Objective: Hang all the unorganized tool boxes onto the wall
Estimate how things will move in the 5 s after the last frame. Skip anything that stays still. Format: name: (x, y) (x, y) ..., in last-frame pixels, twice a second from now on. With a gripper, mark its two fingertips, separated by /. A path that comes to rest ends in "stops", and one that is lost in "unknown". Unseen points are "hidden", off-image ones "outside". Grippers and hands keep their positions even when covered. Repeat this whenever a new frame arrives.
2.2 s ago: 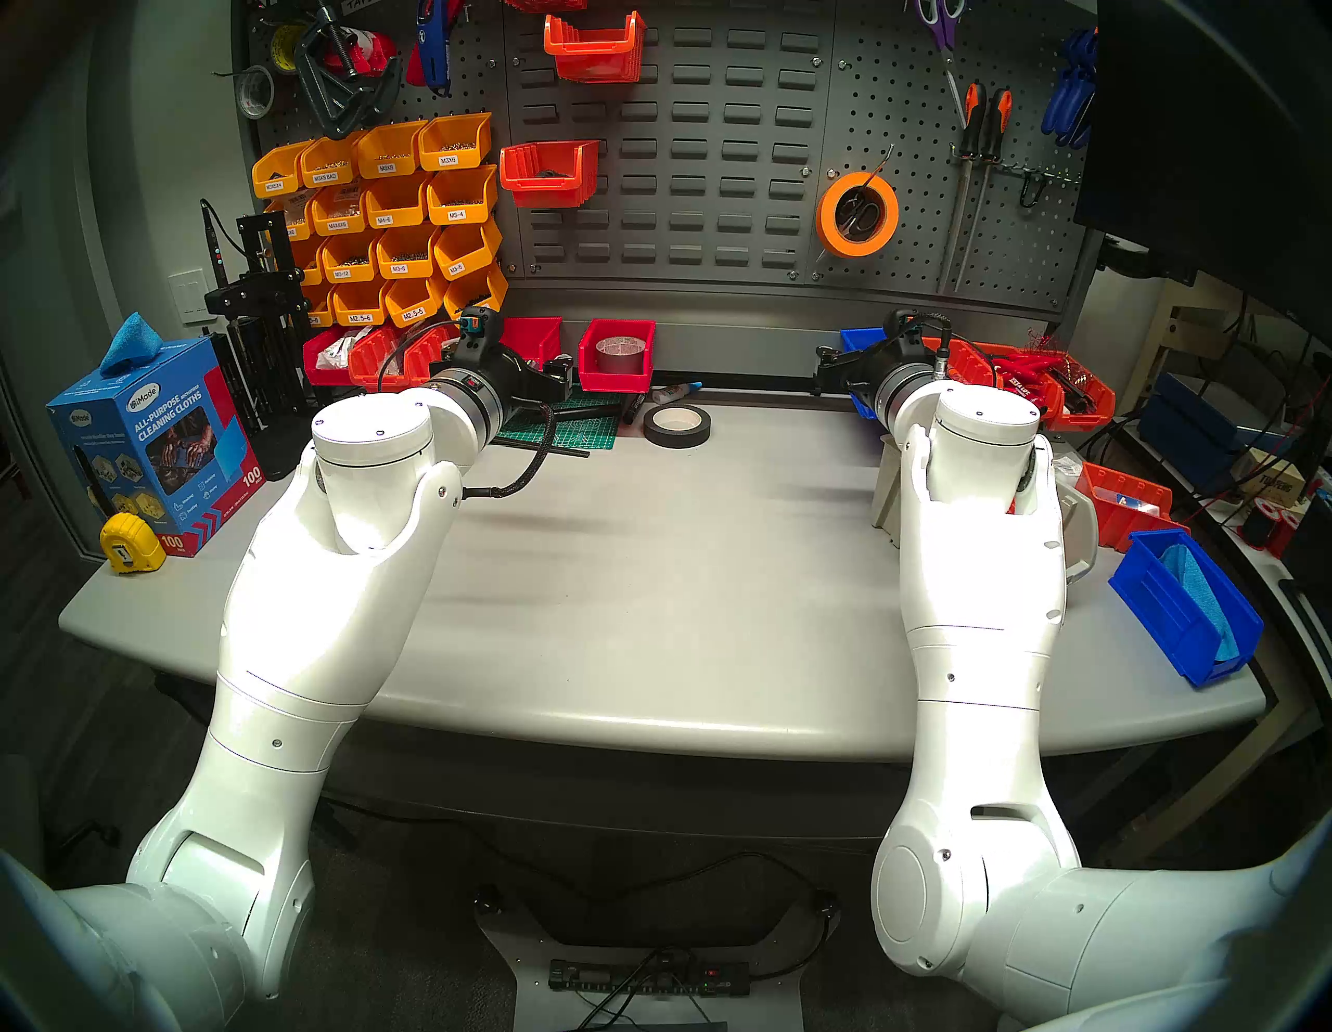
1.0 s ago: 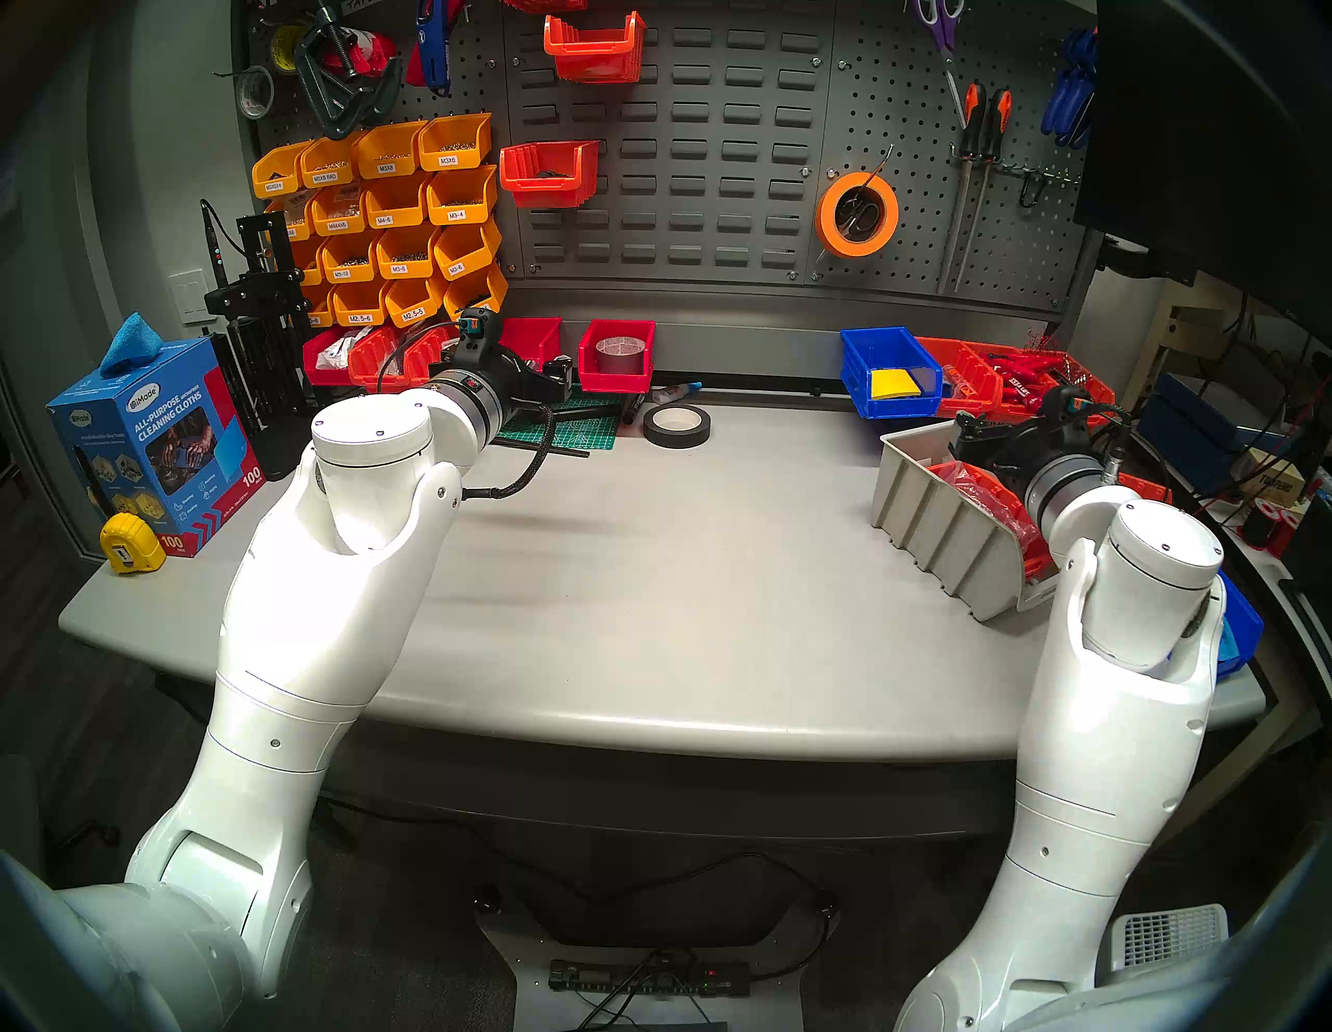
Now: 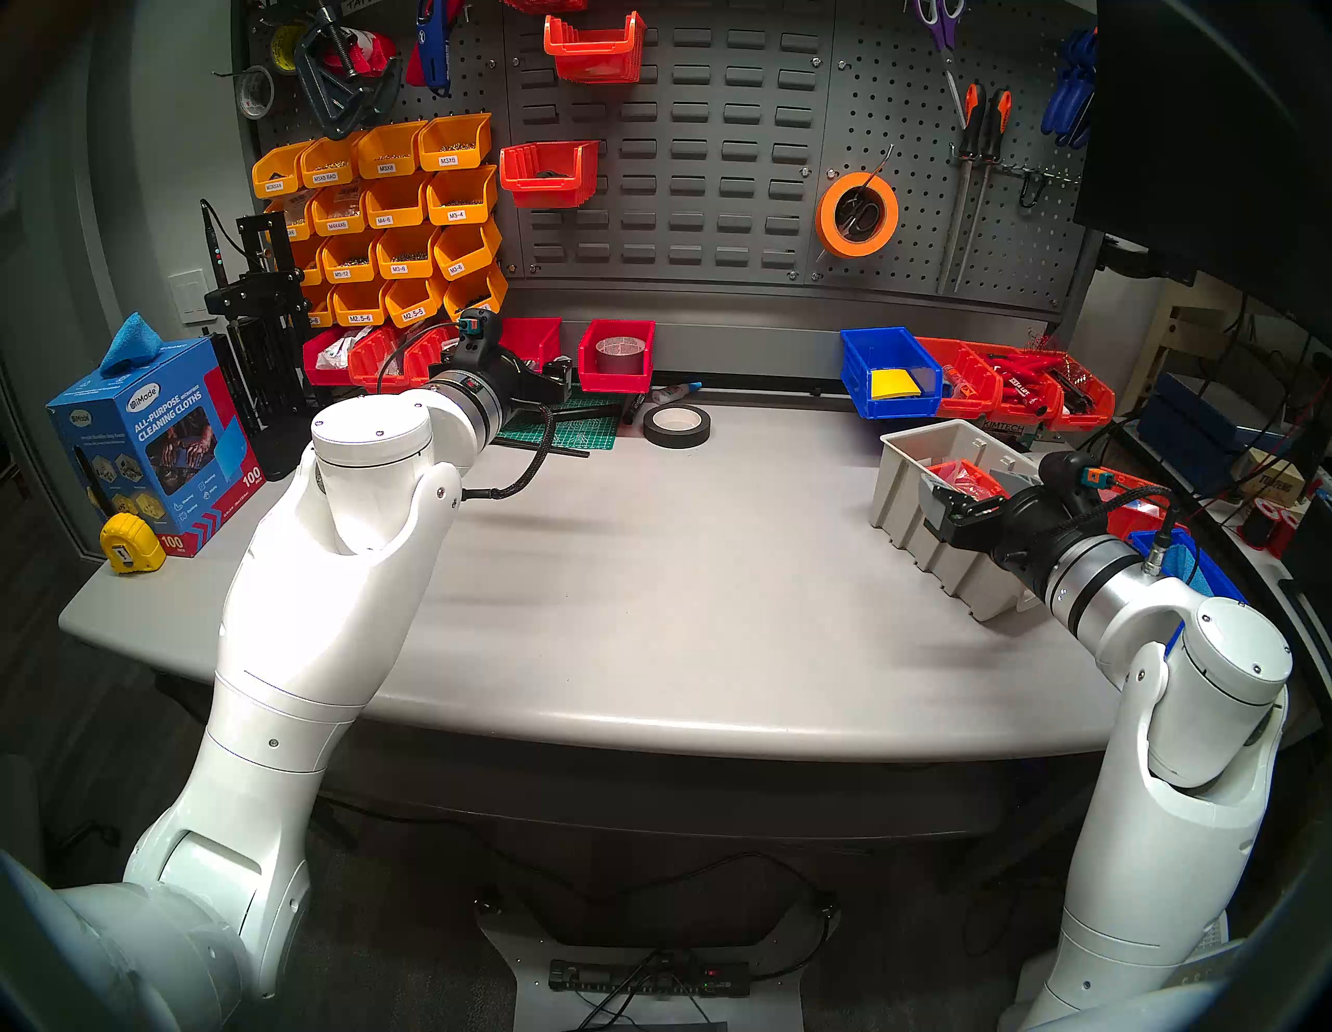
gray ribbed bin with red tray: (980, 518) (972, 520) (964, 522) (964, 522) (964, 522) (964, 522) (964, 522) (964, 522) (969, 523) (961, 520) (889, 511)
robot's right gripper: (1016, 481)/(947, 486) (996, 522)/(930, 533) (1015, 535)/(951, 552) (1053, 516)/(990, 543) (1077, 521)/(1015, 555) (1073, 523)/(1012, 556) (1055, 527)/(992, 555) (1042, 527)/(978, 553) (1029, 538)/(968, 561) (989, 540)/(985, 542) (926, 518)/(921, 520)

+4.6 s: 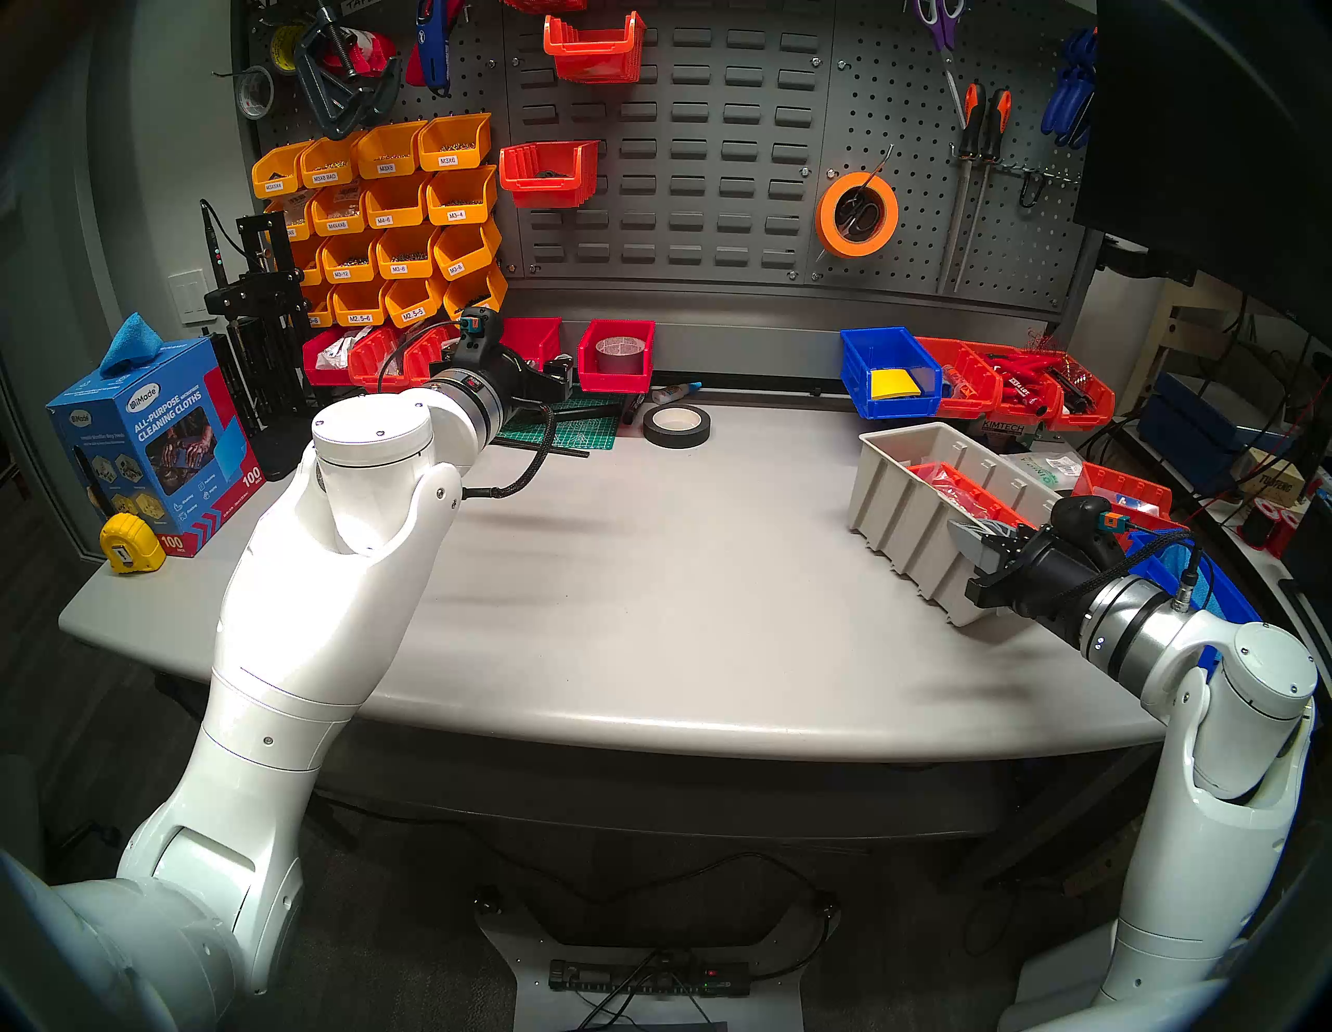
gray ribbed bin with red tray: (957, 518) (872, 510) (789, 491) (766, 472) (753, 447) (760, 410) (771, 400) (791, 381) (790, 373) (797, 371) (801, 370)
robot's right gripper: (984, 537)/(979, 538) (913, 515)/(908, 516) (825, 489)/(820, 491) (779, 462)/(773, 464) (740, 445)/(735, 448) (735, 407)/(729, 409) (741, 392)/(735, 394) (760, 364)/(755, 366) (754, 349)/(749, 351) (757, 333)/(752, 335) (757, 324)/(752, 325)

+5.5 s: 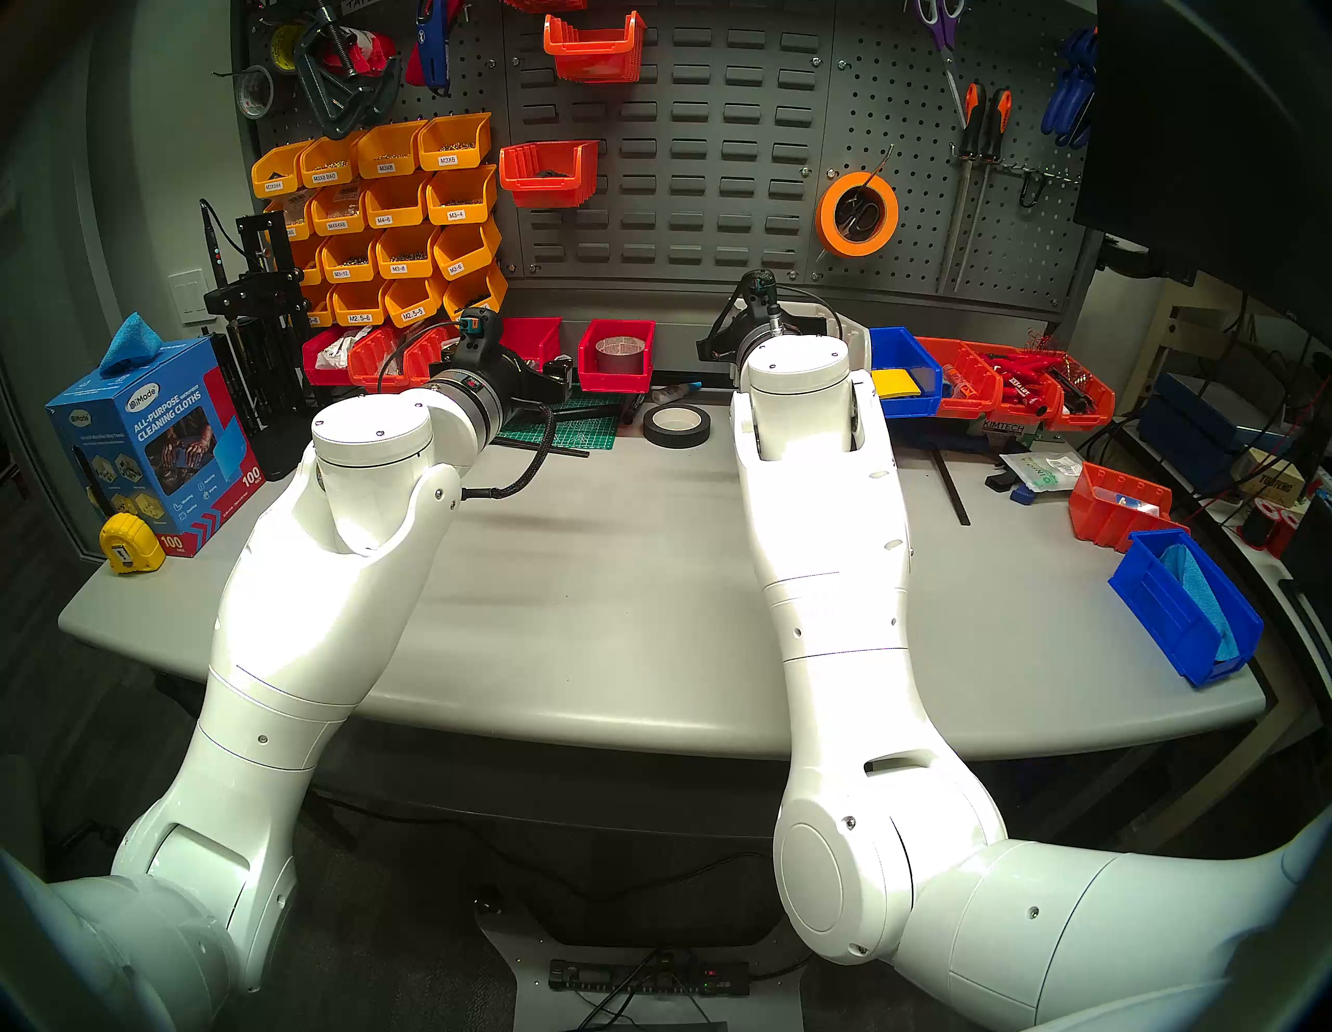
gray ribbed bin with red tray: (803, 370) (792, 380) (789, 384) (785, 387) stops
robot's right gripper: (755, 315)/(750, 316) (749, 324)/(744, 325) (750, 322)/(747, 322) (741, 325)/(738, 326) (727, 338)/(724, 339) (732, 337)/(731, 337) (758, 321)/(703, 349) (761, 308)/(698, 333) (819, 324)/(750, 345) (840, 333)/(765, 353) (860, 355)/(777, 373)

